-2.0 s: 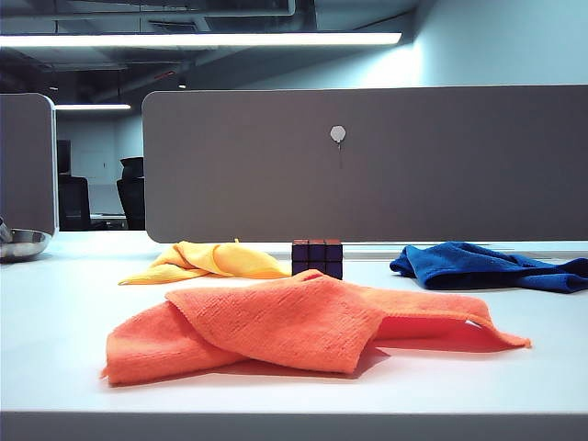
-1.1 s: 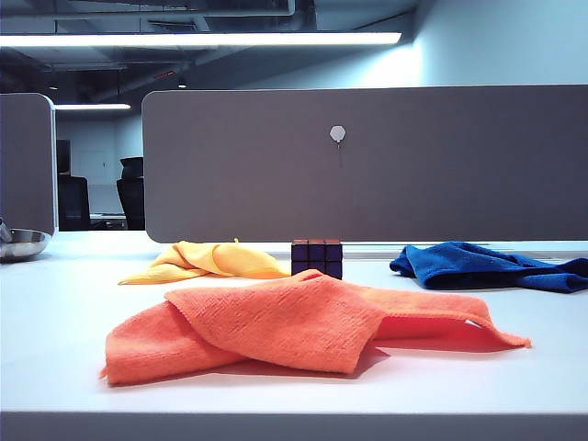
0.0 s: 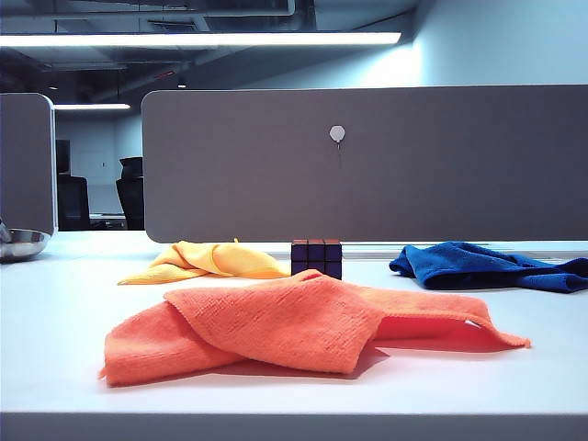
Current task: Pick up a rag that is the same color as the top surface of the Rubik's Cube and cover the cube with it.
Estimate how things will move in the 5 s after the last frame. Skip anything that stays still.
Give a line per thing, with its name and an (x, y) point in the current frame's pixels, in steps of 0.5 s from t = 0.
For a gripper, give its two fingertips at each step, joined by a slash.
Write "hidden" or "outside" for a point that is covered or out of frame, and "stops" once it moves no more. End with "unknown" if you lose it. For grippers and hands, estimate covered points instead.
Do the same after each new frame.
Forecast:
orange rag: (294, 329) (294, 329) (294, 329) (294, 329) (294, 329) (291, 330) (296, 315) (324, 254) (338, 256) (349, 263) (342, 267)
robot's right gripper: outside outside (516, 77)/(519, 79) (397, 150)/(400, 150) (394, 225)/(435, 226) (406, 333)/(437, 328) (397, 265)/(402, 265) (349, 151)/(353, 151) (348, 189)/(358, 190) (390, 202)/(428, 207) (352, 176)/(401, 195)

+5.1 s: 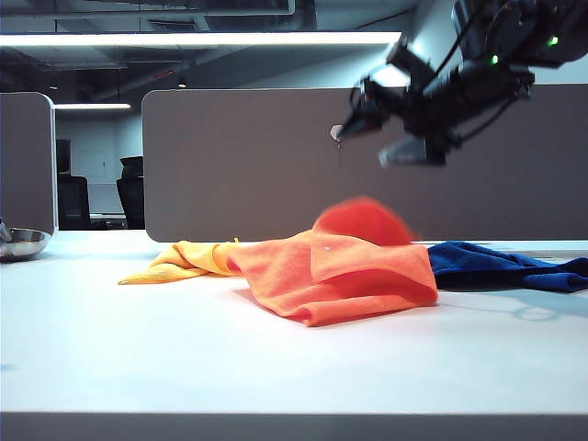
robot's right gripper: (337, 140)/(381, 163) (386, 42)/(399, 53) outside outside outside outside outside outside outside outside outside

